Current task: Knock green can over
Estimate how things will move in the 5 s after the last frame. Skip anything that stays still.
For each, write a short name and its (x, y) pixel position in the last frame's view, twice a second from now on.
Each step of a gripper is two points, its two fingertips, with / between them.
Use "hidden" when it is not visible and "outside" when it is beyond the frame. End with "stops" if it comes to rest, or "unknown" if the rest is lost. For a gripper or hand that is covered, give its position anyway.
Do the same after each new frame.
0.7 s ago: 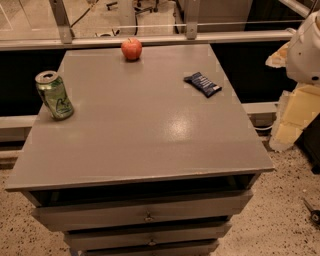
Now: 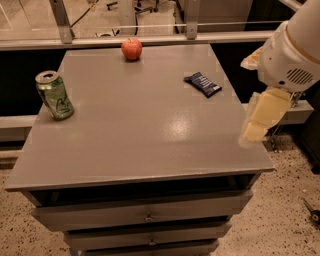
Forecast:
green soda can: (55, 95) (55, 95) (55, 95) (55, 95) (55, 95) (55, 95) (55, 95) (55, 94) (63, 91) (76, 88) (90, 88)
robot gripper: (246, 144)/(242, 65) (211, 142)/(212, 65) (175, 140)/(182, 66) (141, 137)/(153, 67) (109, 132)/(124, 68) (76, 126)/(96, 69) (57, 117)/(75, 72) (43, 106)/(59, 78) (47, 99)/(61, 77) (61, 96)/(73, 75) (78, 99)/(85, 76)

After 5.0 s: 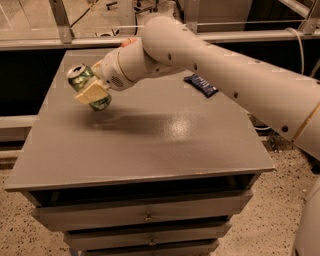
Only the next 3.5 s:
green soda can: (90, 88) (93, 93) (92, 101) (88, 110) (83, 117) (78, 111) (78, 111) (79, 114)
robot gripper: (78, 99)/(85, 76) (87, 108)/(87, 85) (90, 118)/(86, 93) (90, 126)/(82, 97) (89, 133)/(74, 97) (97, 142)/(74, 83) (105, 143)/(89, 80) (110, 143)/(102, 77)

